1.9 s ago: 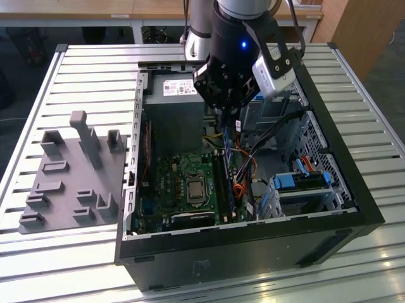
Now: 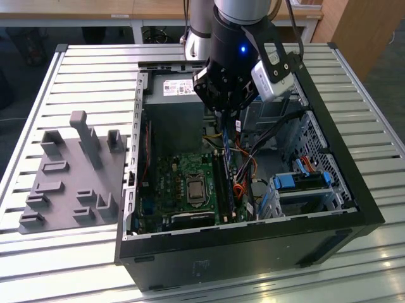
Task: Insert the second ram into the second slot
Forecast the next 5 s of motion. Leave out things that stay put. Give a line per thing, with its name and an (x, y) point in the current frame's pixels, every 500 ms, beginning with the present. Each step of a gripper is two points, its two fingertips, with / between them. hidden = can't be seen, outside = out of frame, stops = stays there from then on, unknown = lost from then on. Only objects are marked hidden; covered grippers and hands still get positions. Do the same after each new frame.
blue RAM stick: (226, 139) (226, 140) (226, 140) (225, 141) (225, 142) (225, 143) (225, 144) stops
black robot gripper: (223, 133)/(228, 133) (223, 133)/(228, 133) (223, 134)/(228, 134) (223, 135)/(228, 135) (223, 136)/(228, 136) (222, 137)/(228, 137) (222, 138)/(227, 138) stops

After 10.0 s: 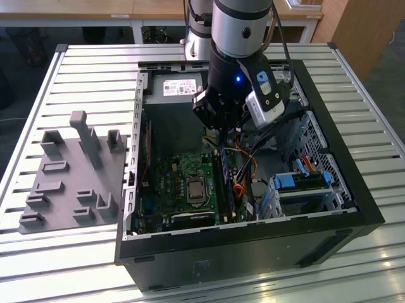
blue RAM stick: (223, 155) (223, 156) (223, 157) (223, 158) (223, 159) (223, 160) (223, 161) stops
black robot gripper: (220, 148)/(225, 148) (220, 150)/(225, 150) (220, 151)/(225, 151) (220, 152)/(225, 152) (220, 153)/(225, 153) (220, 153)/(225, 153) (220, 154)/(225, 154) stops

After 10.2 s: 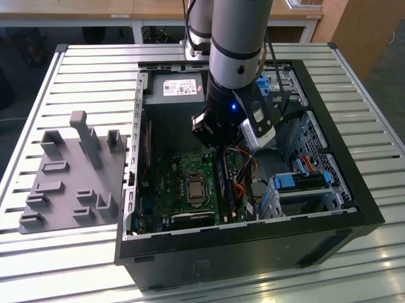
blue RAM stick: (221, 170) (221, 170) (221, 170) (221, 171) (221, 172) (221, 173) (221, 175) (221, 176) (221, 178) stops
black robot gripper: (218, 163)/(223, 163) (218, 164)/(223, 164) (218, 164)/(223, 164) (218, 165)/(223, 165) (218, 166)/(223, 166) (218, 167)/(223, 167) (218, 169)/(223, 169) (218, 170)/(223, 170) (218, 171)/(223, 171) stops

